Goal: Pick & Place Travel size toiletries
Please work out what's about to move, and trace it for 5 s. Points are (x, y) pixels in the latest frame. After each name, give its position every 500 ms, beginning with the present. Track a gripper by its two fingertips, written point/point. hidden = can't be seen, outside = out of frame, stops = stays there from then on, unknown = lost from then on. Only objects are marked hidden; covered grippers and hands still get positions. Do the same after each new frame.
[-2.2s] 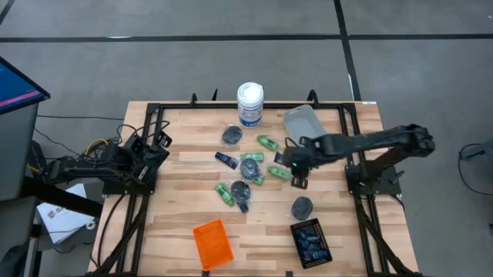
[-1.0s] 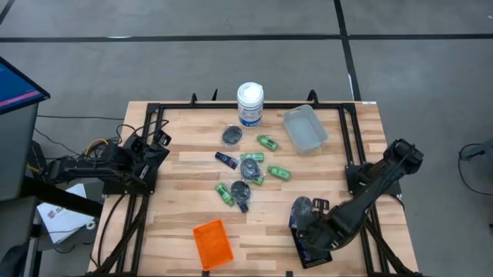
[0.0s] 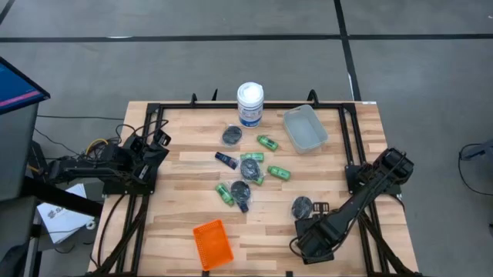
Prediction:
robot's right gripper: (319, 235)/(319, 226) (311, 235)/(311, 225) (301, 224)/(301, 223) (302, 228)/(302, 228) (299, 230)/(299, 230) (304, 224)/(304, 224) (307, 227)/(307, 227) (309, 224)/(309, 224) (283, 200)/(283, 199) (246, 193)/(252, 184) (246, 206)/(254, 198)

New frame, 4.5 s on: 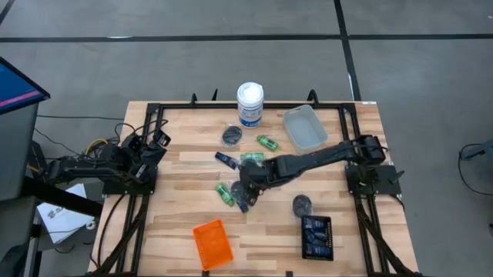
robot's right gripper: (246, 193)/(252, 184) (246, 206)/(254, 198) (243, 210)/(251, 203) (241, 213)/(248, 204) (241, 214)/(248, 206) (244, 211)/(248, 207) (255, 216)/(258, 211) (275, 234)/(279, 229) (285, 243)/(286, 242) (282, 251)/(291, 241) (274, 250)/(283, 239)

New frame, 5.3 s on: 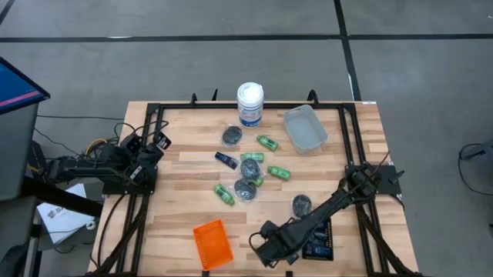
robot's right gripper: (276, 251)/(284, 240) (280, 246)/(283, 242) (271, 239)/(273, 234) (295, 239)/(297, 233) (310, 238)/(311, 232) (311, 239)/(312, 232) (307, 240)/(308, 233) (310, 234)/(311, 227) (311, 220)/(312, 214) (309, 237)/(309, 230) (311, 241)/(310, 234)

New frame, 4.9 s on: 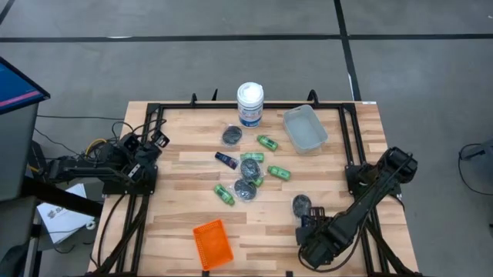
robot's right gripper: (312, 240)/(311, 233) (311, 243)/(309, 234) (317, 250)/(317, 239) (297, 223)/(298, 212) (241, 166)/(247, 154) (227, 159)/(232, 146) (224, 164)/(228, 151) (227, 165)/(232, 153) (228, 164)/(230, 158) (229, 160)/(230, 157) (250, 173)/(251, 171)

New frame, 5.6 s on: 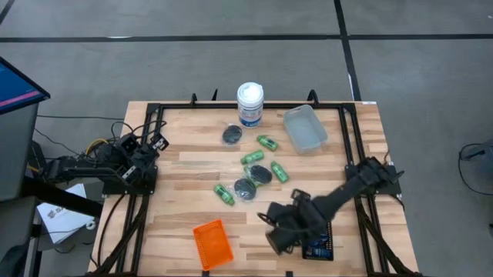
robot's right gripper: (284, 220)/(285, 217) (310, 231)/(312, 228) (321, 229)/(323, 227) (320, 232)/(322, 230) (319, 233)/(321, 231) (319, 233)/(321, 230) (317, 236)/(323, 227) (303, 212)/(308, 207) (286, 182)/(297, 173) (278, 176)/(288, 165) (278, 182)/(285, 173)

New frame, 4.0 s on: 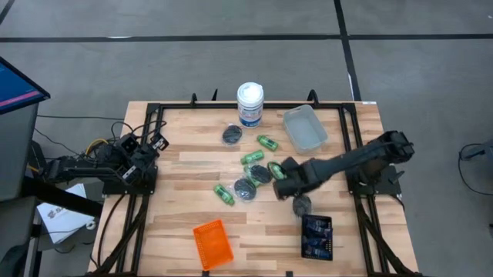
small green bottle: (280, 172) (280, 172) (280, 172) (280, 172) hidden hidden hidden (297, 134) stops
robot's left gripper: (155, 154)/(155, 155) (155, 154)/(155, 154) (163, 156)/(163, 156) (175, 158)/(175, 158) (177, 155)/(177, 155) (161, 163)/(161, 163) (186, 148)/(186, 149) (195, 140)/(195, 140) (197, 146)/(197, 146) (192, 148)/(192, 148) (191, 145)/(191, 145)
robot's right gripper: (286, 182)/(297, 173) (278, 176)/(288, 165) (278, 182)/(285, 173) (280, 179)/(283, 175) (286, 146)/(291, 142) (299, 124)/(305, 120) (299, 130)/(304, 126) (296, 135)/(303, 130) (294, 139)/(302, 133) (289, 131)/(297, 125) (261, 143)/(267, 136)

